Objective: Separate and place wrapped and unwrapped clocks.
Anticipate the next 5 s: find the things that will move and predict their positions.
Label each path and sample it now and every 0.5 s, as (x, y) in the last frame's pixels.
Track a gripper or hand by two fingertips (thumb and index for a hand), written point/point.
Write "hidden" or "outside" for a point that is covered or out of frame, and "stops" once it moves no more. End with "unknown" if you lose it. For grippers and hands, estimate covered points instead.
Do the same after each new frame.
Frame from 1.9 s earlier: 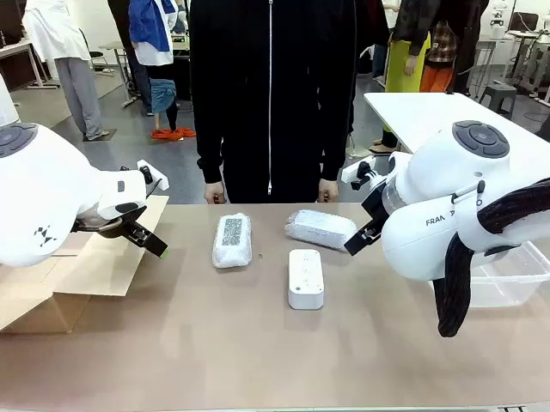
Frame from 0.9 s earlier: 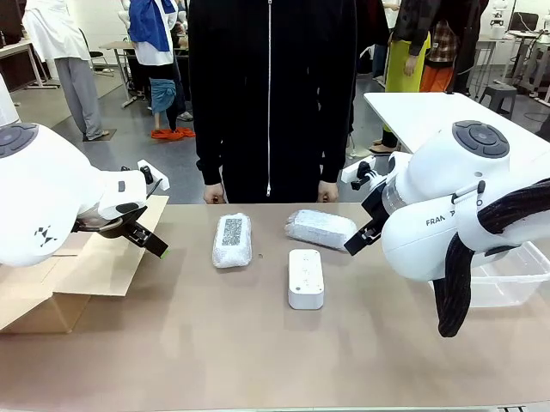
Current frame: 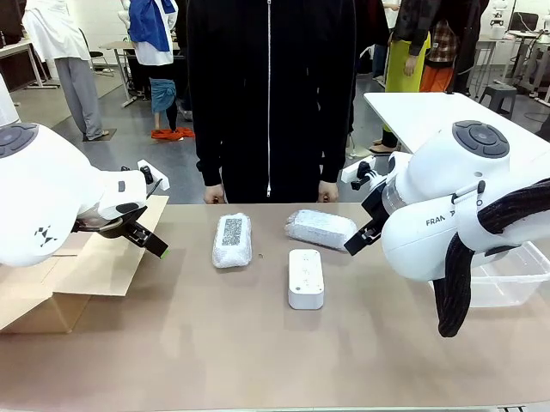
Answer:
hand on the left: (223, 203)/(213, 206) (222, 203)/(212, 206) (222, 203)/(212, 206) (223, 203)/(213, 206) (227, 206)/(217, 209) (235, 209)/(225, 213) (241, 212)/(231, 215) (237, 211)/(228, 214) (234, 210)/(224, 213) (226, 207)/(217, 211) (223, 205)/(213, 208)
hand on the right: (321, 202)/(330, 204) (320, 202)/(329, 204) (320, 202)/(329, 204) (320, 202)/(329, 204) (323, 201)/(332, 203) (328, 201)/(335, 204) (332, 202)/(338, 205) (329, 201)/(336, 204) (326, 201)/(334, 204) (322, 201)/(331, 205) (319, 202)/(329, 205)

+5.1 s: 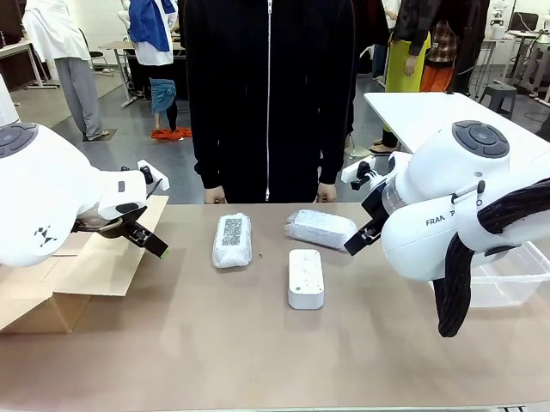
hand on the right: (319, 203)/(328, 205) (318, 203)/(328, 206) (319, 203)/(329, 206) (320, 203)/(329, 206) (321, 203)/(330, 206) (322, 194)/(333, 200) (321, 161)/(335, 177) (313, 161)/(331, 176) (305, 161)/(327, 176) (307, 162)/(327, 179) (307, 164)/(326, 182)
robot's left gripper: (163, 254)/(135, 235) (159, 235)/(131, 217) (96, 197)/(73, 182) (64, 197)/(47, 181) stops
robot's right gripper: (379, 230)/(351, 250) (372, 210)/(344, 232) (397, 176)/(375, 199) (411, 172)/(396, 193) (407, 166)/(392, 190) (411, 167)/(395, 191) stops

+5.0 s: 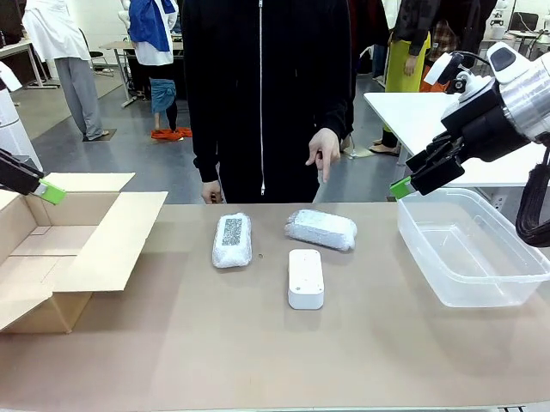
robot's left gripper: (60, 198)/(43, 181) (182, 184)/(169, 165) (275, 203)/(266, 179) (276, 203)/(266, 179) (275, 207)/(272, 185) (298, 222)/(300, 203) (311, 228)/(317, 208) stops

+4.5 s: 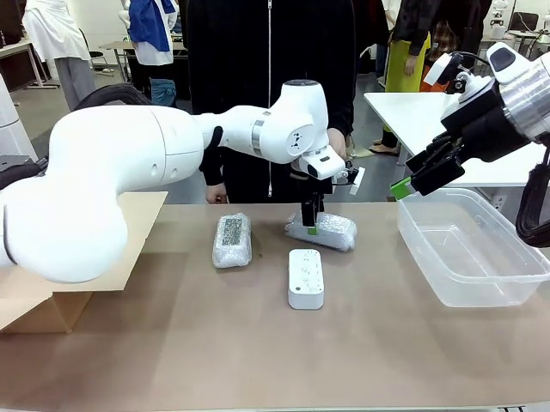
plain bubble-wrapped clock: (321, 230) (321, 230) (321, 230) (321, 230) (321, 231) (320, 233) (319, 226) (313, 194) (303, 170) (308, 136) (290, 119)
hand on the right: (314, 165)/(332, 184) (314, 165)/(332, 184) (315, 166)/(333, 185) (315, 167)/(333, 185) (313, 167)/(332, 185) (313, 167)/(331, 185) (312, 166)/(330, 185) (311, 166)/(328, 185) (310, 166)/(327, 185) (309, 165)/(325, 185) (319, 149)/(327, 158)
robot's left gripper: (314, 234)/(321, 212) (313, 231)/(319, 210) (313, 231)/(320, 210) (311, 237)/(319, 217) (310, 239)/(318, 219) (310, 239)/(315, 224) (309, 238)/(315, 221) (304, 199)/(305, 184) (298, 180)/(294, 166) (301, 144)/(297, 130) (287, 127)/(278, 116)

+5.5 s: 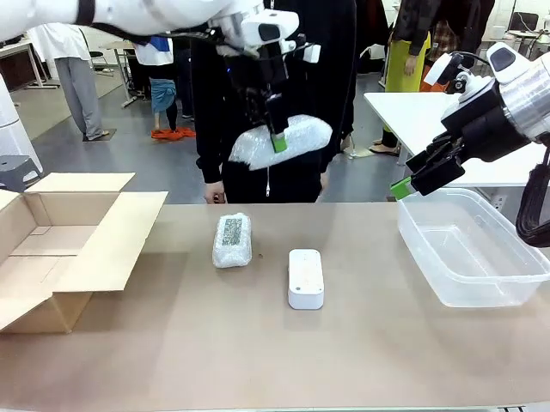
plain bubble-wrapped clock: (281, 142) (227, 204) (232, 202) (235, 200) (235, 200) (233, 198) (177, 195) (67, 199) (48, 221) (61, 236) (69, 250)
robot's left gripper: (280, 153)/(264, 142) (219, 228)/(204, 207) (236, 211)/(221, 193) (236, 212)/(221, 194) (236, 212)/(221, 194) (236, 212)/(221, 194) (184, 187)/(159, 177) (79, 200)/(42, 203) (65, 220)/(30, 224) (76, 236)/(44, 237) (87, 237)/(51, 237)

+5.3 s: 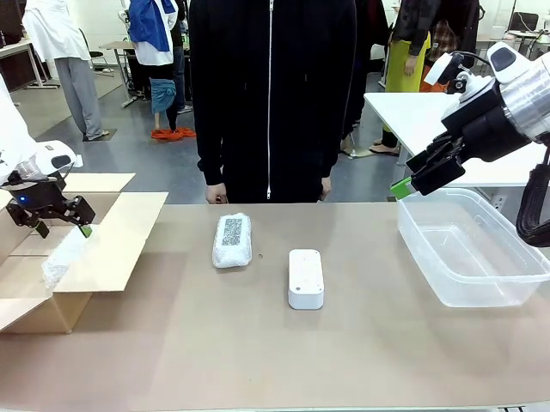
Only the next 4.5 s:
robot's left gripper: (86, 235)/(48, 235) (70, 202)/(28, 203) (45, 178)/outside (45, 184)/outside (45, 183)/outside (45, 183)/outside (45, 183)/outside (49, 183)/(0, 182) (153, 194)/(128, 186) (113, 211)/(106, 197)

